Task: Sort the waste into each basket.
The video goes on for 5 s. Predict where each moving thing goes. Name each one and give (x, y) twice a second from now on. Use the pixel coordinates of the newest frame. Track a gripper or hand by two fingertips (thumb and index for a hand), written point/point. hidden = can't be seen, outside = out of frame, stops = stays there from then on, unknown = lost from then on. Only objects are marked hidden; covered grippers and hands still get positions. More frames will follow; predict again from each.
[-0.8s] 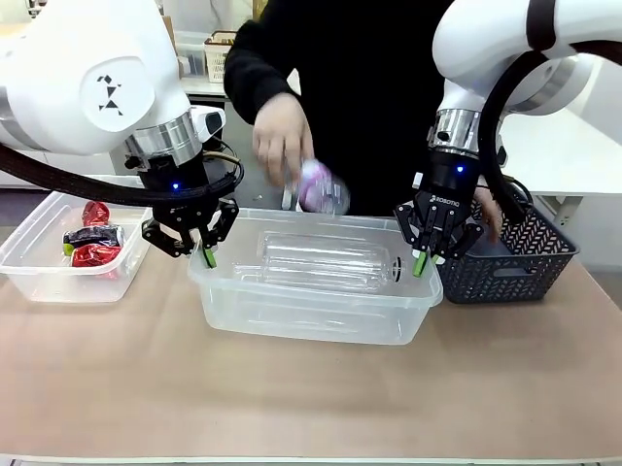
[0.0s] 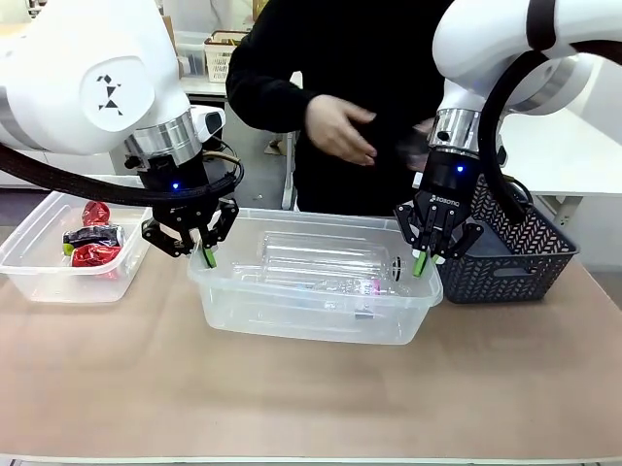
clear plastic bin: (315, 275) (315, 275) (315, 276) (315, 276) (315, 276) (309, 241) (305, 217) stops
large clear cylindrical bottle: (330, 260) (330, 261) (330, 260) (330, 260) (330, 260) (323, 227) (317, 205) stops
clear bottle with purple label: (342, 293) (342, 295) (342, 296) (342, 296) (342, 296) (334, 264) (327, 239) stops
clear bottle with blue cap: (416, 150) (309, 207) (269, 277) (269, 277) (269, 277) (270, 243) (270, 219) stops
hand on the left: (375, 116)/(376, 153) (315, 208)/(302, 218) (311, 96)/(322, 132) (242, 145)/(273, 174) (235, 154)/(271, 196) (235, 152)/(260, 199) (238, 155)/(255, 203) (240, 153)/(258, 200) (241, 154)/(259, 200) stops
hand on the right: (414, 127)/(406, 155) (399, 134)/(404, 152) (399, 137)/(402, 146) (379, 131)/(375, 145) (386, 167)/(361, 205) (386, 170)/(362, 210) (383, 168)/(363, 208) (382, 167)/(363, 207) (382, 167)/(362, 209) (382, 167)/(362, 213) (383, 169)/(361, 217)
robot's left gripper: (211, 265)/(209, 265) (211, 265)/(209, 265) (211, 265)/(209, 265) (211, 265)/(209, 265) (211, 265)/(209, 265) (216, 245)/(213, 246) (216, 211)/(214, 212) (219, 211)/(216, 212) (218, 212)/(216, 212) (229, 207)/(209, 213) (234, 190)/(193, 202)
robot's right gripper: (421, 278)/(418, 277) (421, 278)/(418, 277) (421, 278)/(418, 277) (421, 278)/(418, 277) (421, 278)/(418, 277) (416, 250)/(413, 249) (395, 213)/(392, 213) (396, 214)/(393, 213) (396, 214)/(393, 213) (403, 213)/(382, 208) (417, 207)/(379, 194)

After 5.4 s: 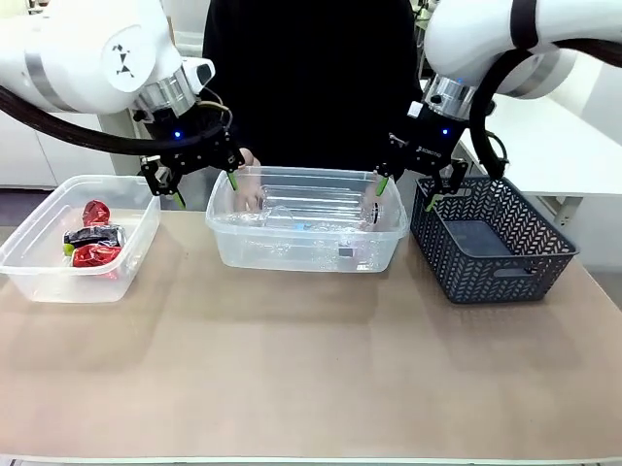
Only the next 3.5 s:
clear plastic bin: (307, 218) (306, 219) (305, 219) (298, 207) (271, 191) (204, 223) (195, 240) (195, 240)
large clear cylindrical bottle: (319, 207) (317, 207) (317, 208) (314, 195) (293, 177) (230, 213) (223, 236) (224, 236)
clear bottle with purple label: (328, 242) (327, 242) (326, 243) (315, 229) (276, 209) (198, 239) (185, 249) (186, 249)
clear bottle with blue cap: (269, 220) (268, 221) (267, 222) (264, 207) (247, 184) (202, 217) (199, 222) (200, 222)
hand on the left: (243, 158)/(262, 206) (243, 159)/(261, 206) (240, 162)/(260, 208) (234, 156)/(246, 193) (228, 140)/(224, 165) (222, 165)/(233, 185) (211, 178)/(223, 194) outside
hand on the right: (382, 170)/(361, 218) (381, 170)/(359, 219) (378, 172)/(359, 220) (374, 169)/(359, 218) (354, 166)/(344, 212) (301, 192)/(299, 213) (384, 210)/(392, 219) (389, 212)/(398, 217)
robot's left gripper: (234, 187)/(185, 204) (235, 189)/(186, 206) (235, 189)/(187, 206) (242, 93)/(200, 133) (180, 113)/(155, 166) (195, 88)/(166, 141) stops
robot's right gripper: (424, 209)/(379, 194) (424, 209)/(379, 194) (424, 209)/(379, 194) (463, 189)/(426, 148) (536, 215)/(516, 154) (517, 202)/(492, 143) stops

